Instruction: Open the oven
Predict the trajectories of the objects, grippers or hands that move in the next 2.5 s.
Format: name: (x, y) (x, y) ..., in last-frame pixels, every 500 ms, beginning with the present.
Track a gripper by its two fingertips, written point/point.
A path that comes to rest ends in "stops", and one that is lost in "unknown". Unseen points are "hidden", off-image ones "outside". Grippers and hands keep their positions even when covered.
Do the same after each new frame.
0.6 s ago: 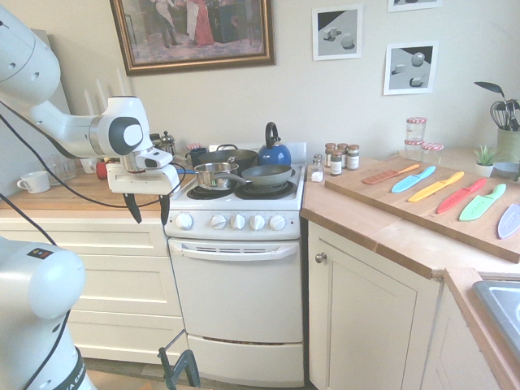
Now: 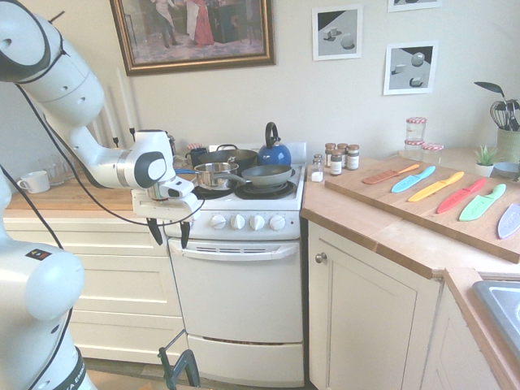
white oven door: (239, 288) (239, 288) (239, 288) (238, 290) (234, 299) (232, 307)
robot gripper: (160, 245)/(184, 248) (192, 248)/(214, 251) (201, 250)/(223, 252) (210, 259)/(232, 259) (221, 289)/(244, 290) (225, 305)/(251, 305)

